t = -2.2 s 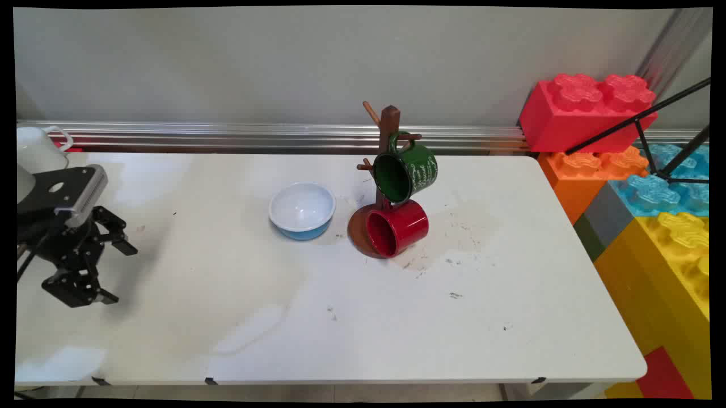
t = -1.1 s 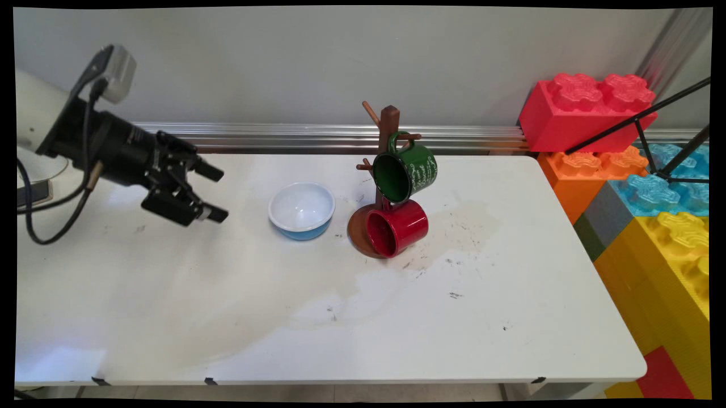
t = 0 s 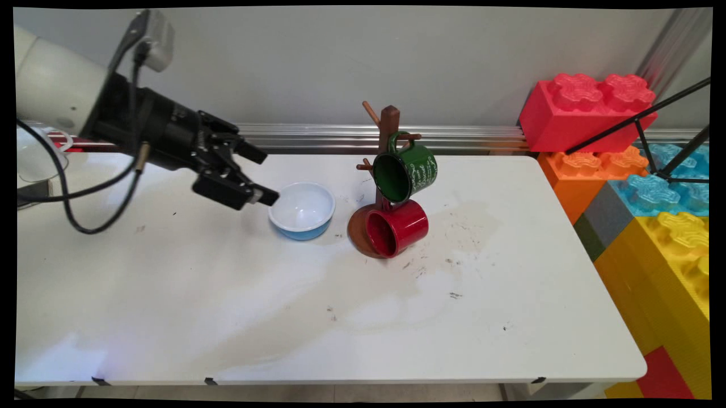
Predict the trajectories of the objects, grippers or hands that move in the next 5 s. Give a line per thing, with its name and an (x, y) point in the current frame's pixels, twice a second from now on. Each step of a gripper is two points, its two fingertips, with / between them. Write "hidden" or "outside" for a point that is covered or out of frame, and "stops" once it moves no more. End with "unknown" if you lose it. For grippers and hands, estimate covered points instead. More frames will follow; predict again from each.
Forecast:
black robot gripper: (277, 199)/(265, 158) (317, 204)/(297, 169) (357, 208)/(328, 181) (392, 213)/(357, 190) (412, 217)/(375, 193) (427, 215)/(388, 189) (439, 208)/(399, 181) (446, 201)/(406, 176) (448, 197)/(409, 172) (439, 191)/(411, 174) (421, 185)/(413, 179)

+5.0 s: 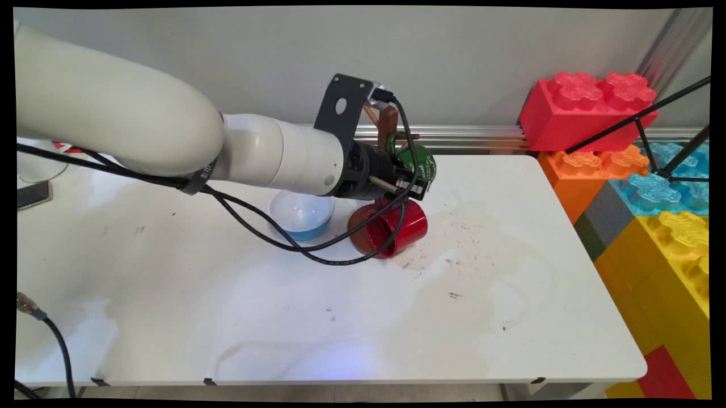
green mug with white lettering: (406, 170) (404, 167) (403, 165) (406, 163) (412, 162) (417, 160) (425, 167) (439, 175) (447, 186) (432, 198) (405, 212)
black robot gripper: (421, 185)/(413, 179) (417, 183)/(409, 177) (415, 181)/(407, 175) (418, 180)/(410, 174) (424, 179)/(416, 173) (431, 178)/(423, 172) (439, 186)/(431, 180) (453, 194)/(445, 189) (460, 207)/(452, 201) (445, 221)/(437, 214) (413, 237)/(406, 228)

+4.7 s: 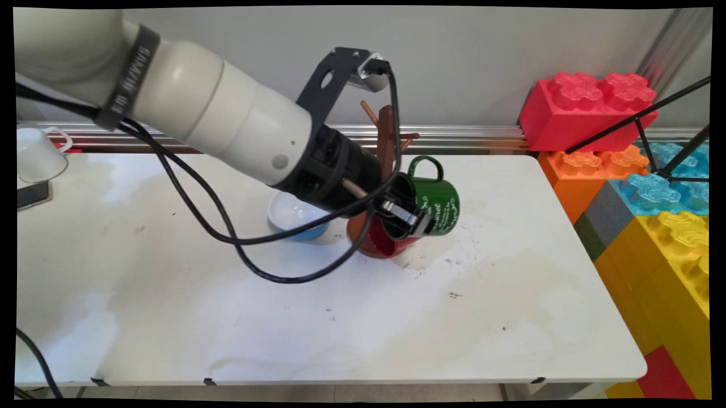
green mug with white lettering: (422, 204) (387, 219) (322, 238) (282, 250) (258, 253) (242, 256) (244, 263) (249, 270) (254, 273) stops
black robot gripper: (434, 228)/(427, 220) (392, 245)/(387, 236) (316, 266)/(315, 255) (268, 275)/(271, 263) (240, 276)/(245, 265) (225, 279)/(232, 269) (230, 284)/(236, 274) (236, 289)/(241, 279) (242, 293)/(247, 282) (247, 294)/(251, 283) (254, 303)/(255, 277)

